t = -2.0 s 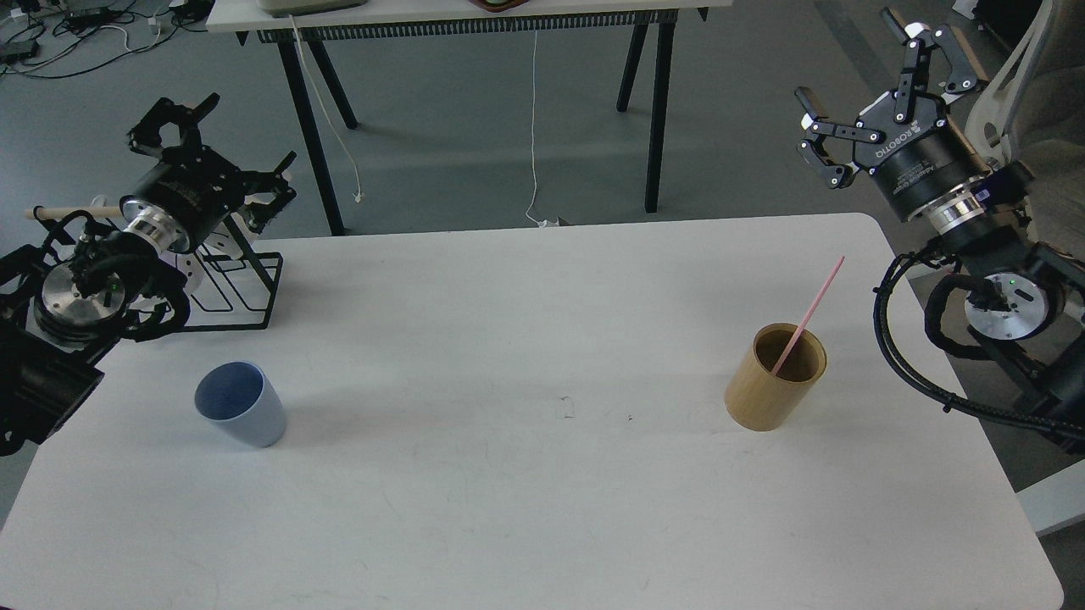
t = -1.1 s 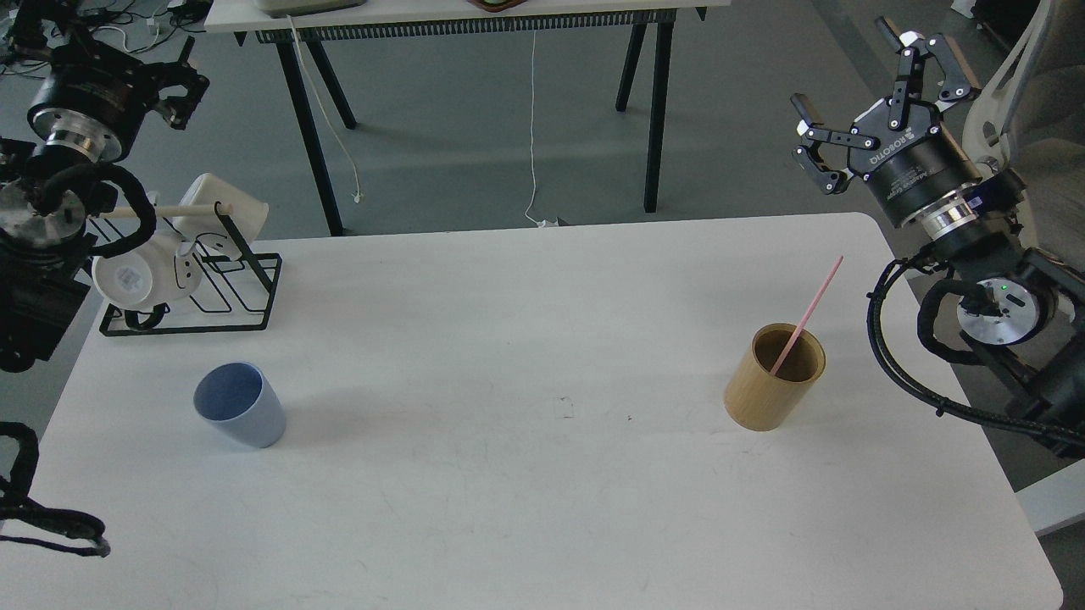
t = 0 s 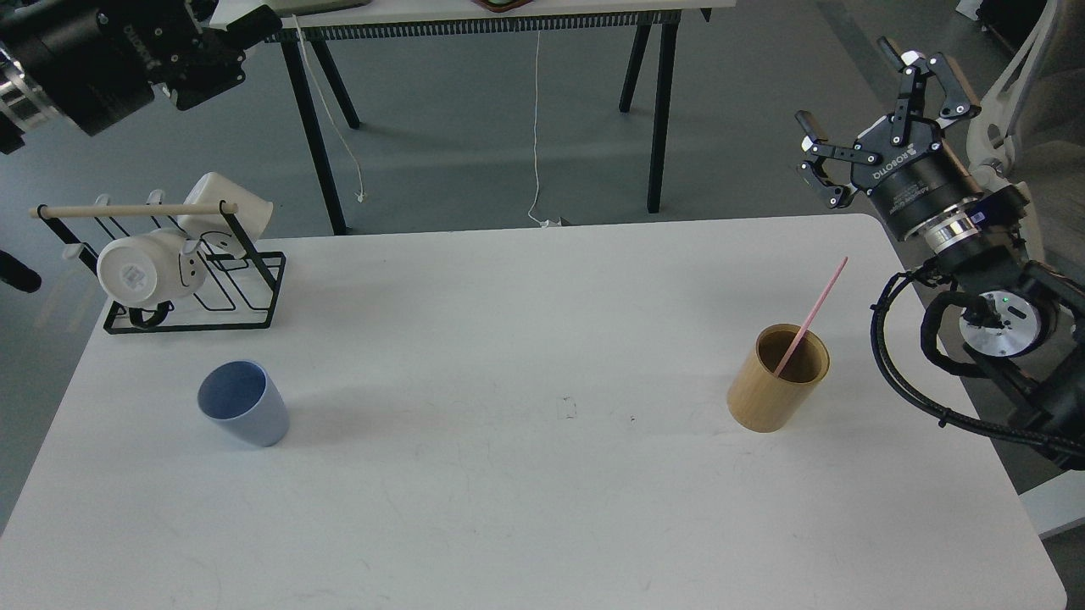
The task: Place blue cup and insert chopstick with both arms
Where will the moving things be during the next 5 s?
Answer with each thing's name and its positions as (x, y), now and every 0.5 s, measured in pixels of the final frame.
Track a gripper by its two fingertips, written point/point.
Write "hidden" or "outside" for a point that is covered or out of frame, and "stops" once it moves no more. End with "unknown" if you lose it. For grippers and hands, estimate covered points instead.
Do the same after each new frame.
blue cup: (242, 403) (242, 403) (242, 403) (242, 403) (242, 403) (242, 403) (246, 401) (294, 382) (401, 344) (529, 362) (581, 412)
robot's left gripper: outside/(276, 15) (286, 186)/(255, 207) (244, 279)/(192, 263) (211, 331)/(154, 296) (242, 362)/(190, 329) (244, 371)/(196, 346) (245, 391)/(219, 377) (242, 381)/(242, 381) (353, 322)/(353, 322) (516, 327)/(515, 327) (584, 383)/(584, 381)
robot's right gripper: (881, 44)/(805, 111) (879, 52)/(804, 118) (878, 66)/(805, 131) (882, 67)/(807, 131) (883, 71)/(808, 134) (883, 75)/(809, 138) (886, 77)/(811, 140) (886, 85)/(812, 146) (961, 57)/(875, 116) outside/(1023, 110) outside/(1042, 125)

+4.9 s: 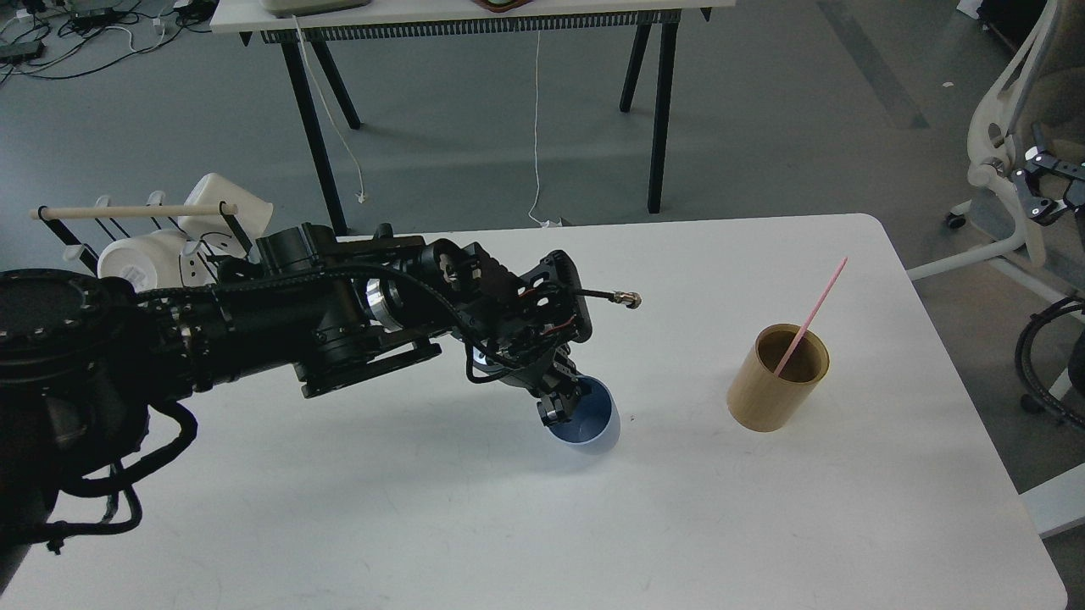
blue cup: (581, 413) (580, 407) (600, 400) stops
robot's left gripper: (578, 381)/(578, 379) (583, 380)/(580, 368) (611, 374)/(591, 325) (578, 148)/(548, 174) (386, 40)/(409, 98) (394, 88)/(424, 145) (415, 101)/(444, 157) (417, 113)/(446, 168) (419, 117)/(447, 172) stops
robot's right gripper: outside/(1043, 122) outside/(1036, 136) outside/(1029, 144) outside/(1006, 68) (897, 69)/(900, 117) (876, 217)/(921, 212) (835, 281)/(871, 286) (799, 300)/(818, 303) (798, 303)/(809, 304) stops

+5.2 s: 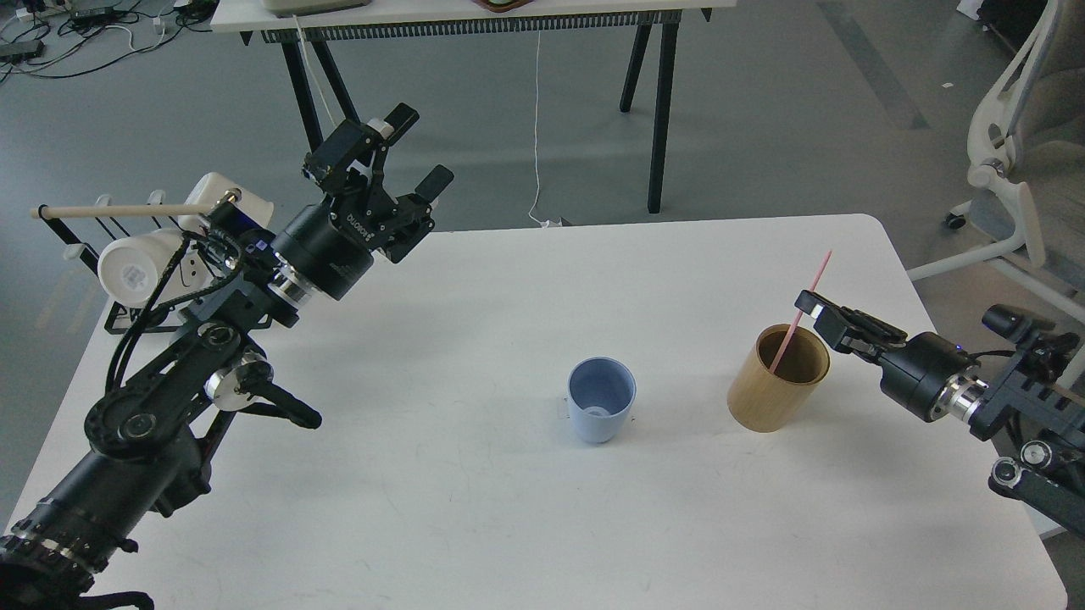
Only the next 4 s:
pink chopstick: (792, 327) (798, 324) (795, 281) (784, 227) (722, 219) (633, 263) (603, 296) (593, 326) (588, 356)
robot's left gripper: (421, 121)/(450, 176) (424, 119)/(454, 175) (431, 120)/(462, 176) (416, 148)/(445, 202) (405, 170)/(430, 223) stops
robot's right gripper: (801, 301)/(806, 301) (807, 298)/(810, 298) (862, 268)/(864, 268) (910, 158)/(912, 158) (724, 187)/(725, 186) (637, 229)/(638, 228) (616, 260)/(618, 259) (586, 293)/(607, 276) (616, 232)/(653, 216)

